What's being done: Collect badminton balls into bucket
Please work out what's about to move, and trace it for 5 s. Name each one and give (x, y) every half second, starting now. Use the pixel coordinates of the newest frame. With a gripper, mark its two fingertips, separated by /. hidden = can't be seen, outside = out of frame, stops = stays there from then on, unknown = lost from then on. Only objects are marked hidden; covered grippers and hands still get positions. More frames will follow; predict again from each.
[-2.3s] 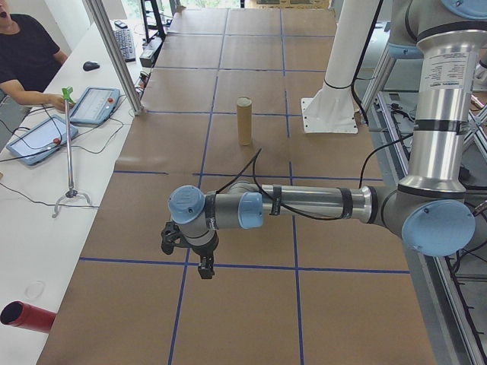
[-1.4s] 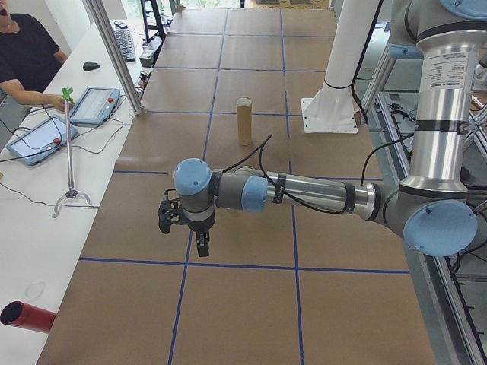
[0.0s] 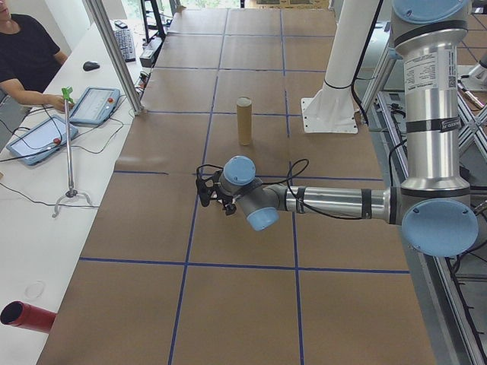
white shuttlecock: (222, 201) (222, 201) (222, 201) (222, 201) (222, 201) hidden hidden hidden (220, 149) (221, 120) (221, 85)
black robot gripper: (230, 214)/(231, 208) (231, 208)/(234, 202) (232, 204)/(236, 197) (229, 206)/(233, 199) (227, 207)/(230, 201) (227, 203)/(230, 198) (227, 198)/(230, 193) (226, 182)/(229, 178) (224, 155)/(226, 151) (222, 119)/(226, 115) (220, 81)/(226, 77)

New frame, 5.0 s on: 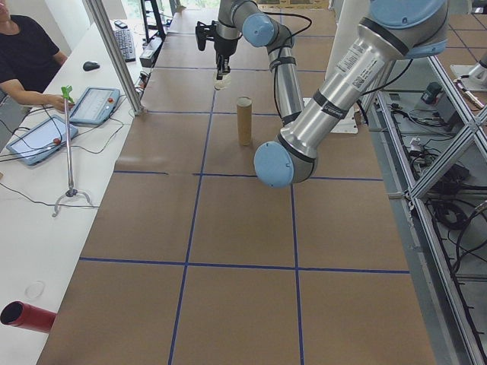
white shuttlecock: (221, 83) (242, 86) (244, 85) (243, 88) (243, 95) (243, 101) stops
black robot gripper: (220, 79)/(226, 75) (241, 83)/(244, 77) (244, 84)/(246, 78) (244, 85)/(246, 79) (245, 87)/(246, 80) (245, 89)/(246, 82) (242, 90)/(244, 83) (215, 113)/(217, 106) (191, 138)/(193, 131) (188, 187)/(192, 180) (186, 235)/(191, 229)

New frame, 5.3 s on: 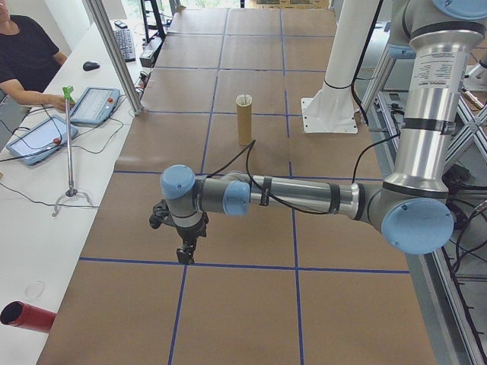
black robot gripper: (184, 264)/(190, 259) (195, 286)/(200, 280) (194, 284)/(199, 279) (194, 282)/(199, 276) (194, 279)/(199, 274) stops

